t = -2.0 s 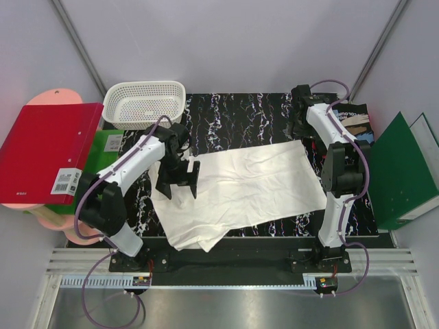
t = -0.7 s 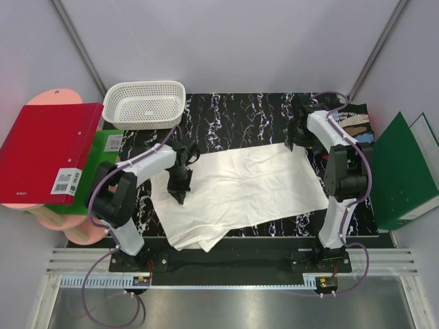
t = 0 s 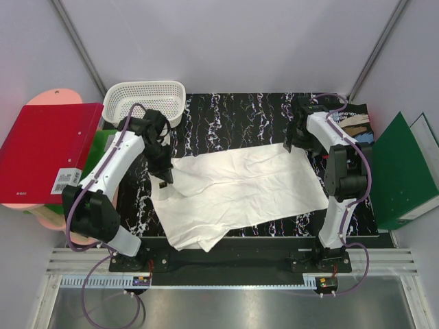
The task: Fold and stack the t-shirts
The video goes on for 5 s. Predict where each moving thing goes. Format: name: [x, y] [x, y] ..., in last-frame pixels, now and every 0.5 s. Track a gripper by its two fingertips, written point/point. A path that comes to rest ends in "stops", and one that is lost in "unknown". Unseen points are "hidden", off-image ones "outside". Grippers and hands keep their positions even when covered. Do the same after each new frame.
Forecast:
robot's left gripper: [172, 182]/[172, 182] [181, 179]/[181, 179] [151, 212]/[169, 207] [161, 187]/[162, 187] [170, 181]/[170, 181] [175, 166]/[175, 166] [171, 159]/[171, 159] [169, 153]/[169, 153] [160, 180]/[160, 180] [165, 186]/[165, 186] [167, 172]/[167, 172]
robot's right gripper: [291, 152]/[312, 156] [289, 152]/[310, 156] [288, 155]/[308, 158] [291, 151]/[296, 152] [287, 148]/[287, 148] [290, 146]/[290, 146] [290, 134]/[299, 135] stops

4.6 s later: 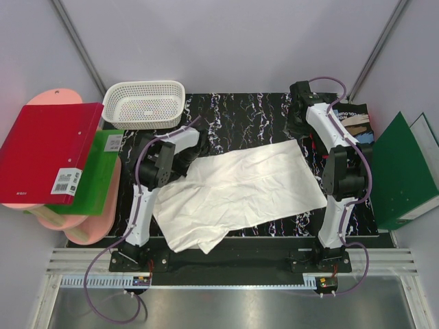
white t-shirt: [233, 192] [233, 188] [229, 185] [228, 184] [228, 184] [228, 184] [228, 184] [228, 184] [228, 184] [229, 182] [232, 179]
robot's left gripper: [165, 184]/[165, 184] [166, 168]/[166, 168] [163, 151]/[163, 151] [171, 139]/[193, 146] [162, 209]/[185, 212] [167, 227]/[190, 221] [168, 235]/[189, 225] [163, 237]/[186, 229] [164, 245]/[184, 239] [179, 238]/[179, 238] [177, 209]/[177, 209]
robot's right gripper: [289, 135]/[300, 137] [290, 135]/[301, 137] [290, 135]/[301, 137] [294, 137]/[305, 140] [298, 174]/[307, 180] [303, 209]/[307, 217] [301, 216]/[304, 225] [300, 211]/[302, 219] [298, 205]/[301, 213] [299, 199]/[302, 208] [299, 195]/[302, 203]

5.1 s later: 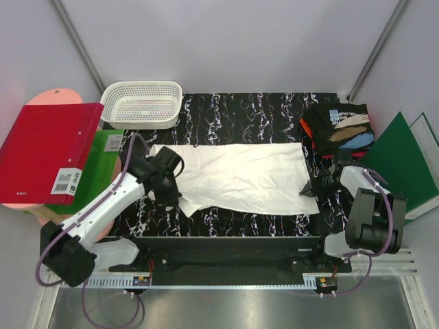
white t-shirt: [233, 178] [234, 178] [234, 178] [234, 178] [231, 175] [230, 171] [228, 168] stops
robot's left gripper: [177, 204]/[177, 204] [179, 195]/[179, 195] [179, 196]/[179, 196] [179, 196]/[179, 196] [177, 195]/[177, 195] [172, 187]/[172, 187] [172, 180]/[172, 180] [168, 180]/[168, 180] [168, 174]/[168, 174] [160, 161]/[181, 153] [158, 174]/[180, 169]
robot's right gripper: [301, 193]/[301, 194] [312, 178]/[317, 188] [312, 206]/[317, 218] [309, 212]/[315, 223] [312, 205]/[312, 205] [312, 194]/[312, 194] [311, 175]/[311, 175] [291, 166]/[293, 170] [294, 162]/[298, 166] [294, 167]/[298, 172] [293, 167]/[298, 172]

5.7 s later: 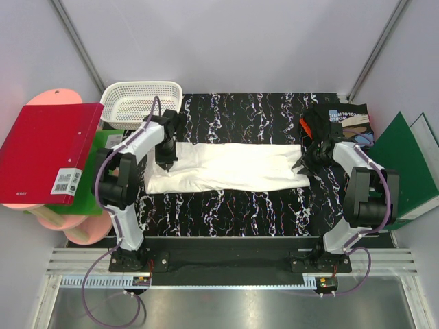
white t-shirt: [225, 167] [224, 167] [224, 167] [223, 167] [221, 166] [223, 165] [225, 164] [228, 165] [234, 168] [240, 174] [241, 175]
robot's left gripper: [167, 170]/[167, 170] [162, 164]/[162, 164] [155, 152]/[170, 151] [147, 148]/[170, 144] [144, 159]/[167, 155] [149, 161]/[171, 157] [179, 171]/[179, 171] [182, 184]/[182, 184] [185, 171]/[185, 171] [191, 163]/[191, 163] [190, 162]/[204, 161]
robot's right gripper: [293, 168]/[298, 172] [293, 168]/[297, 173] [293, 168]/[297, 173] [290, 171]/[294, 175] [289, 171]/[289, 171] [296, 154]/[302, 159] [276, 142]/[276, 142] [280, 147]/[280, 147] [290, 168]/[290, 168] [279, 192]/[279, 192] [268, 193]/[268, 193]

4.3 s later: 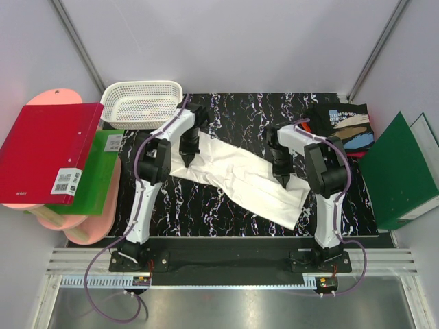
white t-shirt: [239, 174] [241, 175] [241, 175] [241, 175] [241, 175] [241, 175] [240, 175] [241, 174] [244, 166] [267, 157] [267, 157]
robot's left gripper: [187, 166]/[187, 166] [199, 159]/[199, 159] [179, 145]/[202, 142] [156, 158]/[171, 154] [149, 177]/[174, 171] [148, 182]/[172, 176] [146, 184]/[171, 178] [143, 184]/[169, 178] [142, 185]/[168, 179] [179, 191]/[202, 186] [251, 201]/[270, 192]
robot's right gripper: [285, 187]/[285, 187] [270, 200]/[270, 200] [250, 155]/[250, 155] [218, 146]/[219, 146] [217, 126]/[231, 127] [215, 126]/[227, 128] [210, 131]/[221, 134] [213, 139]/[213, 139] [234, 125]/[234, 125] [273, 112]/[279, 116] [288, 92]/[303, 98]

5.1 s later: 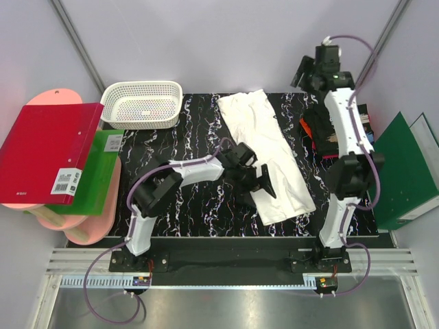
white t-shirt: [267, 157] [267, 157] [265, 158] [253, 164] [249, 168] [248, 169] [248, 169] [248, 168] [250, 166] [249, 158] [249, 145]
robot's left gripper: [256, 205]/[275, 196] [256, 220]/[274, 213] [264, 228]/[264, 228] [230, 233]/[230, 233] [205, 231]/[228, 226] [196, 242]/[218, 235] [200, 243]/[223, 235] [213, 229]/[234, 221] [228, 222]/[228, 222] [230, 200]/[230, 200] [231, 175]/[231, 175]
robot's right gripper: [294, 85]/[310, 91] [313, 86]/[329, 94] [314, 93]/[331, 101] [301, 128]/[316, 137] [285, 173]/[297, 184] [279, 221]/[288, 232] [278, 228]/[286, 238] [275, 219]/[282, 229] [272, 208]/[272, 208] [275, 193]/[275, 193] [275, 168]/[275, 168]

